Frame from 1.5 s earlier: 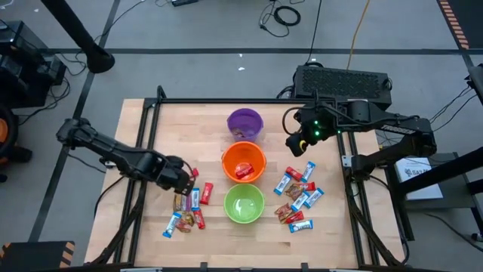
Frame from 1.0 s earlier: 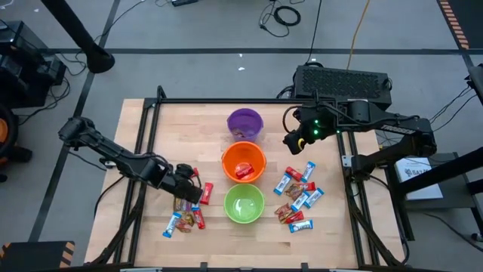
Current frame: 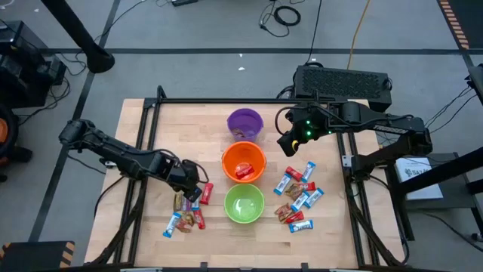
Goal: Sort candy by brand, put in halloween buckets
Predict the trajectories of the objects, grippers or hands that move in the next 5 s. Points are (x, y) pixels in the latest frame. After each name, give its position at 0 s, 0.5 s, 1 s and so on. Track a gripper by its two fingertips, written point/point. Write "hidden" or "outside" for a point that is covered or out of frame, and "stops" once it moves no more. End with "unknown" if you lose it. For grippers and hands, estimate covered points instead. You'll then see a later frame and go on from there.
red candy bar: (189, 175) (189, 175) (189, 175) (189, 175) (189, 175) (191, 176) (197, 178) (203, 181) (208, 189) (211, 200) (212, 202)
robot's left gripper: (189, 188)/(195, 193) (184, 172)/(189, 179) (181, 170)/(185, 177) (181, 172)/(184, 180) (178, 174)/(182, 181) (179, 173)/(182, 179) (187, 177)/(189, 182) (195, 183)/(197, 187) (198, 183)/(199, 186) (193, 181)/(194, 185) (203, 185)/(204, 192)
robot's right gripper: (278, 142)/(283, 138) (276, 147)/(280, 142) (276, 146)/(280, 142) (276, 147)/(280, 142) (276, 143)/(280, 138) (273, 144)/(277, 139) (272, 143)/(276, 137) (273, 136)/(276, 129) (270, 136)/(272, 131) (258, 145)/(260, 140) (292, 161)/(297, 156)

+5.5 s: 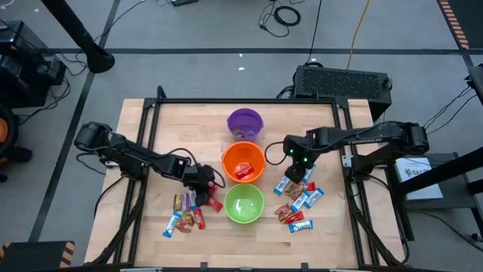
red candy bar: (208, 195) (207, 201) (207, 201) (206, 201) (211, 198) (215, 194) (216, 193) (217, 193) (217, 193) stops
robot's left gripper: (209, 189)/(211, 196) (207, 195)/(207, 198) (202, 200)/(202, 202) (201, 199)/(201, 207) (202, 202)/(202, 208) (207, 202)/(207, 203) (211, 202)/(211, 202) (213, 186)/(219, 191) (213, 187)/(221, 194) (215, 187)/(219, 192) (217, 186)/(219, 188)
robot's right gripper: (295, 176)/(299, 172) (292, 182)/(295, 178) (286, 182)/(289, 178) (284, 182)/(288, 178) (284, 182)/(287, 178) stops

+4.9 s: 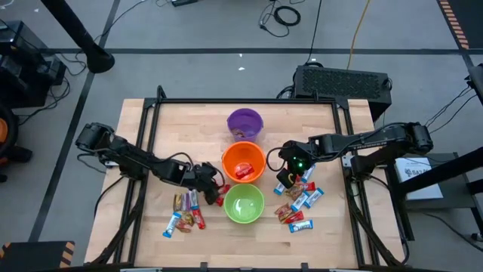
red candy bar: (220, 191) (220, 190) (220, 190) (219, 190) (218, 190) (212, 192) (204, 182) (209, 152) (213, 135) (221, 128) (235, 142)
robot's left gripper: (218, 186)/(219, 189) (217, 186)/(219, 191) (219, 183)/(220, 195) (220, 185)/(221, 194) (219, 187)/(219, 193) (208, 191)/(208, 197) (202, 184)/(202, 188) (210, 149)/(208, 152) (213, 128)/(210, 131) (222, 126)/(218, 128) (231, 144)/(233, 147)
robot's right gripper: (280, 180)/(284, 177) (280, 179)/(284, 176) (280, 179)/(284, 176) (280, 179)/(284, 176) (280, 179)/(284, 176) (279, 179)/(283, 176) (276, 179)/(279, 175) (270, 177)/(273, 174) (270, 178)/(273, 174) (270, 178)/(273, 174) (275, 182)/(278, 178)

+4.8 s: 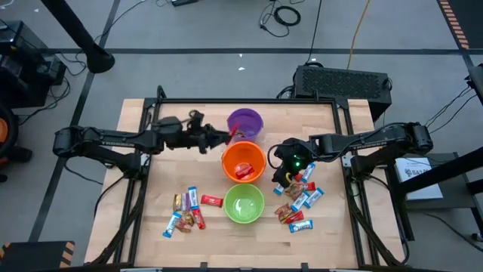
red candy bar: (232, 134) (238, 155) (244, 168) stops
blue and white candy bar: (308, 172) (308, 172) (308, 172) (308, 172) (308, 172) (309, 172) (307, 169) (294, 155) (280, 140) (272, 131) (272, 133)
robot's left gripper: (231, 135)/(231, 138) (236, 159)/(237, 163) (235, 151)/(237, 155) (212, 154)/(217, 159) (206, 160)/(212, 166) (206, 158)/(212, 165) (206, 158)/(212, 165) (205, 158)/(211, 165) (205, 155)/(211, 163) stops
robot's right gripper: (273, 181)/(276, 177) (276, 182)/(278, 178) (277, 182)/(280, 179) (311, 168)/(317, 166) (309, 162)/(316, 161) (307, 163)/(314, 164) (312, 164)/(312, 164) (302, 158)/(302, 158) (281, 132)/(281, 132) (276, 117)/(276, 117) (276, 119)/(276, 119)

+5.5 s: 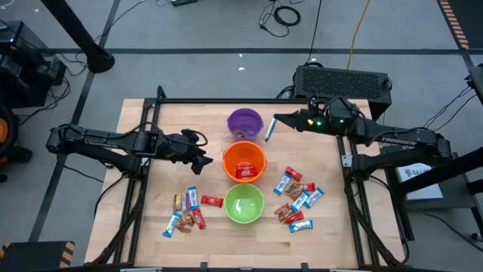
blue and white candy bar: (270, 129) (268, 147) (266, 165) (261, 180) (253, 192) (244, 204) (241, 209) stops
brown wrapped candy: (294, 191) (294, 191) (294, 191) (294, 191) (294, 191) (294, 191) (294, 191) (294, 191) (294, 191) (293, 191) (293, 174)
robot's left gripper: (206, 153)/(213, 160) (206, 152)/(213, 159) (206, 152)/(213, 159) (206, 153)/(213, 160) (204, 154)/(211, 161) (203, 168)/(210, 170) (203, 178)/(211, 178) (211, 190)/(220, 192) (211, 189)/(219, 193) (208, 190)/(216, 195) (207, 190)/(214, 196)
robot's right gripper: (275, 116)/(275, 116) (275, 117)/(275, 117) (272, 146)/(272, 146) (257, 176)/(257, 176) (247, 189)/(247, 189) (249, 196)/(250, 194) (282, 185)/(283, 181) (295, 184)/(297, 177) (293, 192)/(293, 182) (292, 190)/(292, 181) (290, 187)/(290, 186)

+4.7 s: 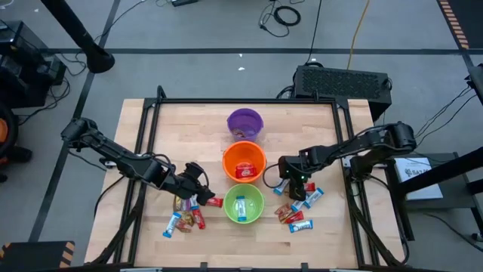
brown wrapped candy: (293, 190) (293, 163) (293, 135) (294, 107) (297, 100) (295, 97) (286, 101) (276, 105) (265, 108) (247, 112) (247, 124)
robot's left gripper: (207, 190)/(215, 196) (205, 189)/(213, 195) (206, 184)/(214, 190) (208, 178)/(217, 182) (208, 177)/(217, 180) (209, 177)/(218, 181) (209, 177)/(218, 182) (209, 177)/(218, 181) (208, 181)/(218, 183) (209, 183)/(219, 183) (201, 193)/(212, 194)
robot's right gripper: (291, 190)/(292, 185) (289, 184)/(290, 184) (287, 152)/(287, 152) (299, 103)/(299, 103) (302, 100)/(302, 100) (300, 94)/(300, 94) (290, 115)/(290, 115) (293, 105)/(293, 105) (267, 104)/(267, 104) (252, 108)/(252, 108) (247, 111)/(253, 107)

